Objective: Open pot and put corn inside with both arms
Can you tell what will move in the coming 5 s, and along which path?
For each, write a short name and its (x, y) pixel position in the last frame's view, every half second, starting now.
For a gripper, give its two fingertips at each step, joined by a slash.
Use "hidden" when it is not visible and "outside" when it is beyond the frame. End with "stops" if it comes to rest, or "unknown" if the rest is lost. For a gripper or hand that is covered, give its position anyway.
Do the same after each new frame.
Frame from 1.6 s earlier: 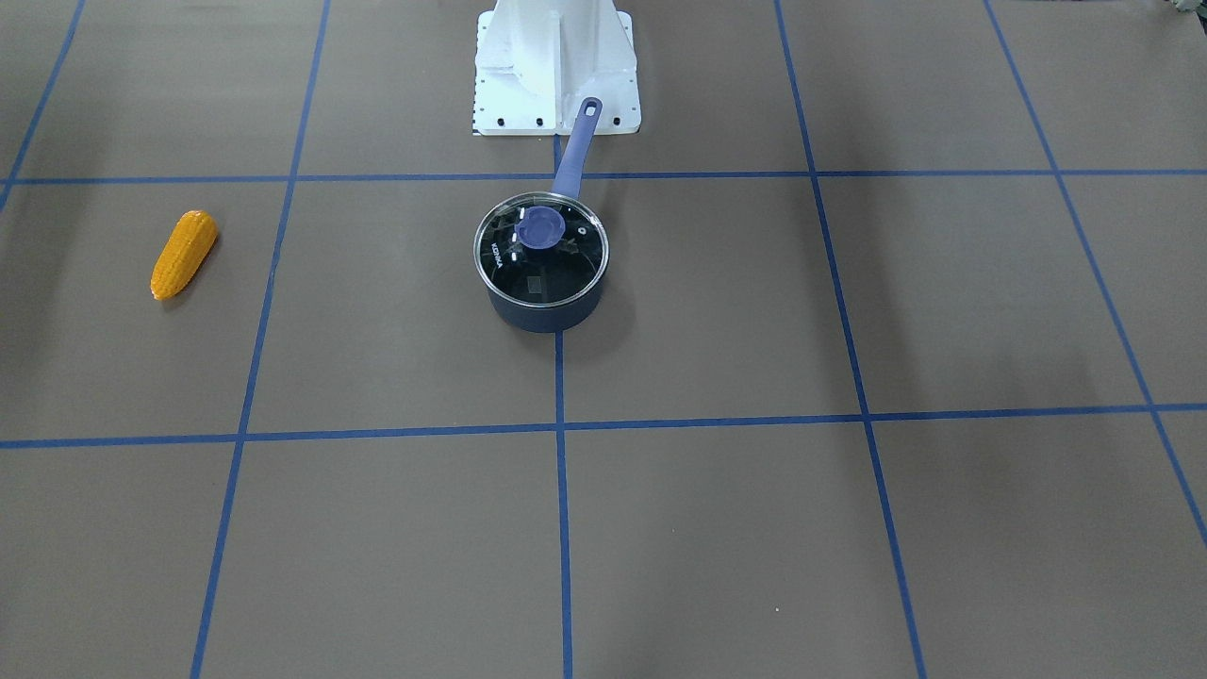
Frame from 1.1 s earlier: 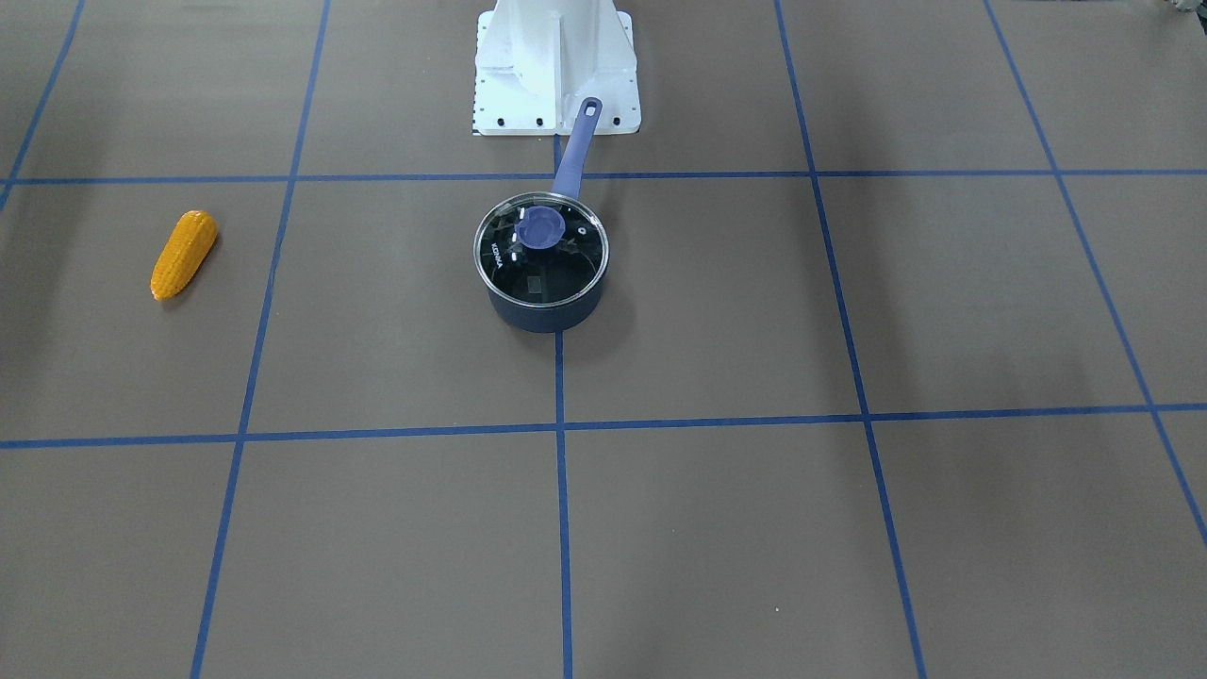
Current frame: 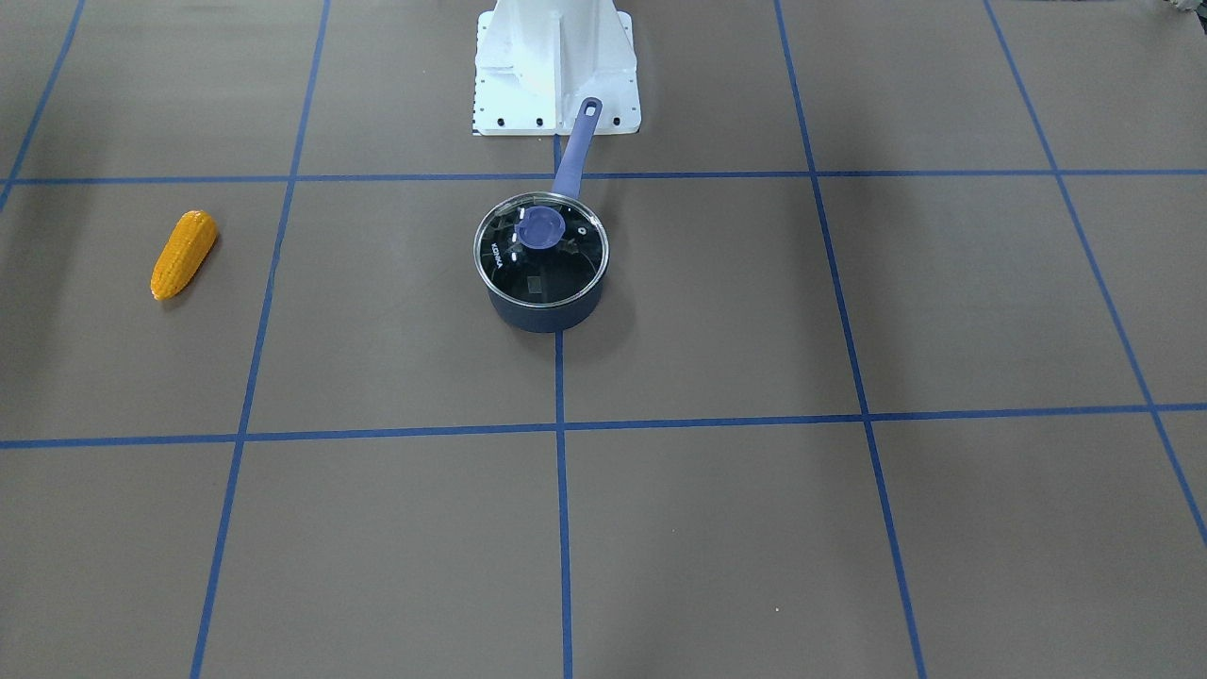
robot's left gripper: outside outside/(1191, 219) (1083, 290)/(1012, 254) (841, 299)/(772, 273) (655, 241)/(582, 228) (583, 244)/(511, 238) (571, 237)/(500, 230) (571, 233)/(502, 226) (572, 233)/(504, 226) (571, 234)/(506, 228) (562, 234)/(512, 229)

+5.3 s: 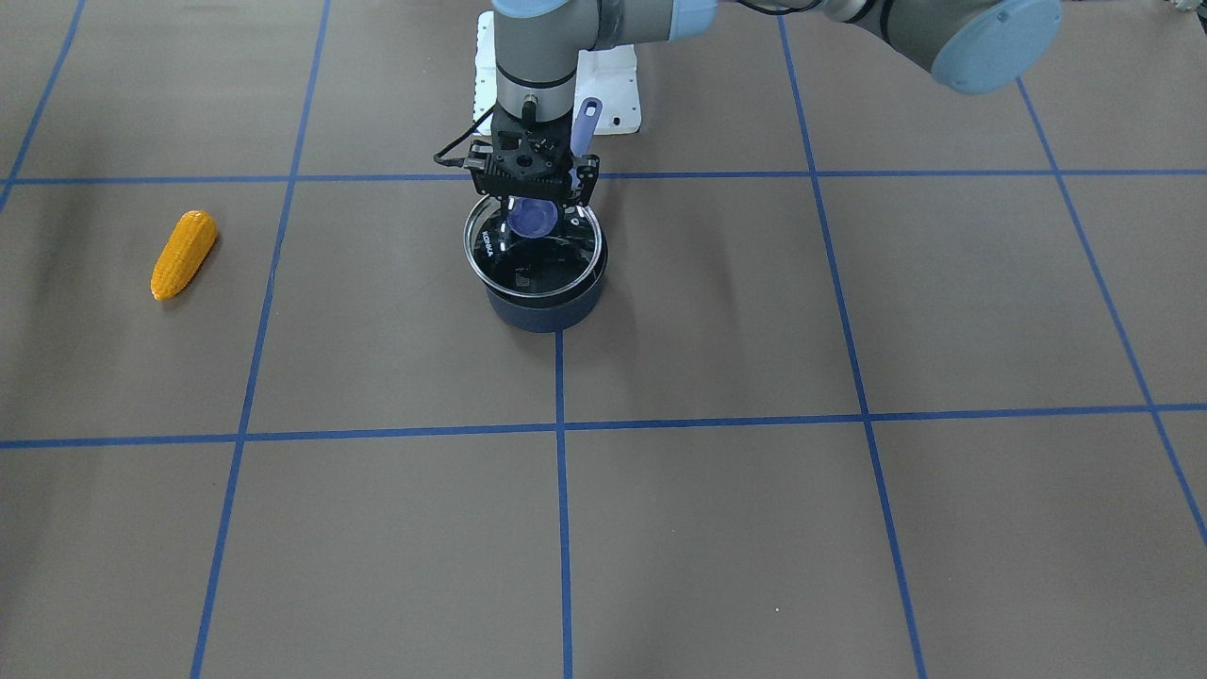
glass lid with blue knob: (534, 241) (660, 249) (787, 257) (862, 270) (903, 287) (935, 300) stops
robot's left gripper: (556, 224)/(507, 218) (604, 210)/(554, 198) (790, 240)/(740, 221) (946, 254)/(900, 230) (971, 289)/(932, 264) (969, 300)/(931, 274) (1010, 306)/(951, 271) (1170, 283)/(1097, 262) outside outside outside
robot's right gripper: outside outside outside outside outside outside outside outside outside (68, 270)/outside (164, 250)/(98, 250)

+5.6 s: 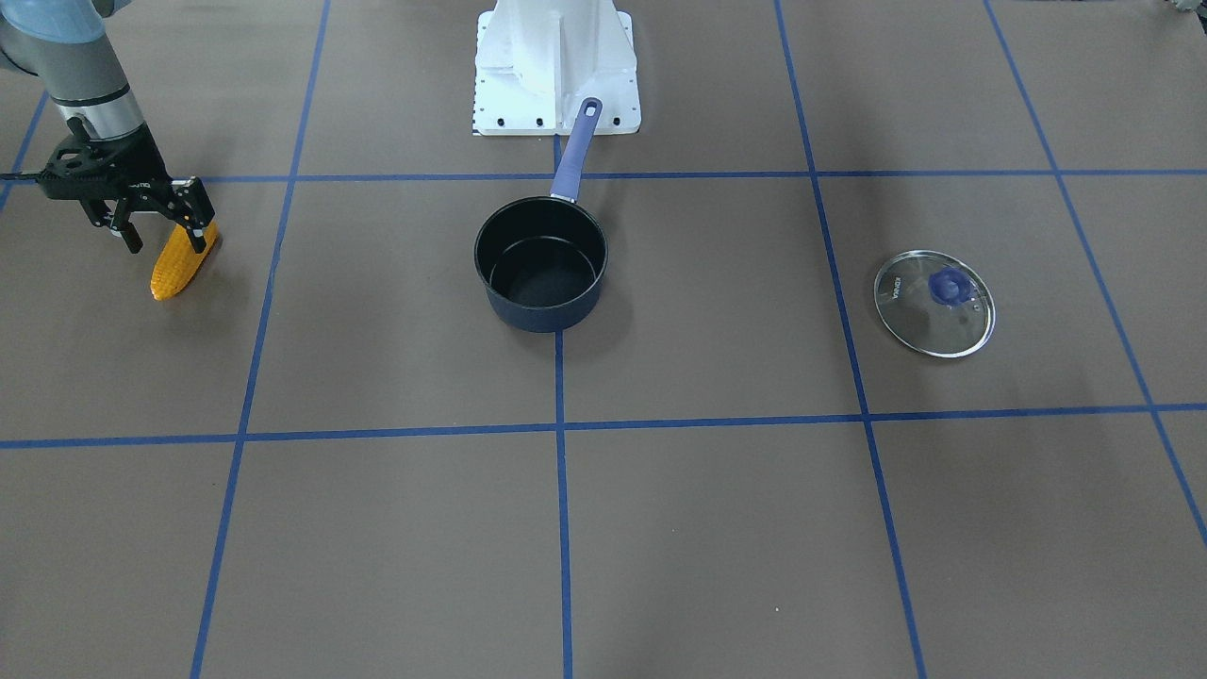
yellow corn cob: (183, 255) (198, 256) (240, 266) (334, 278) (453, 268) (519, 266) stops
robot's right gripper: (212, 251)/(152, 250) (213, 258)/(190, 258) (253, 265)/(230, 267) (355, 281)/(329, 282) (497, 275)/(471, 275) (555, 259)/(512, 259) (526, 291)/(452, 290) (316, 363)/(227, 367) (100, 359)/(5, 371) outside outside

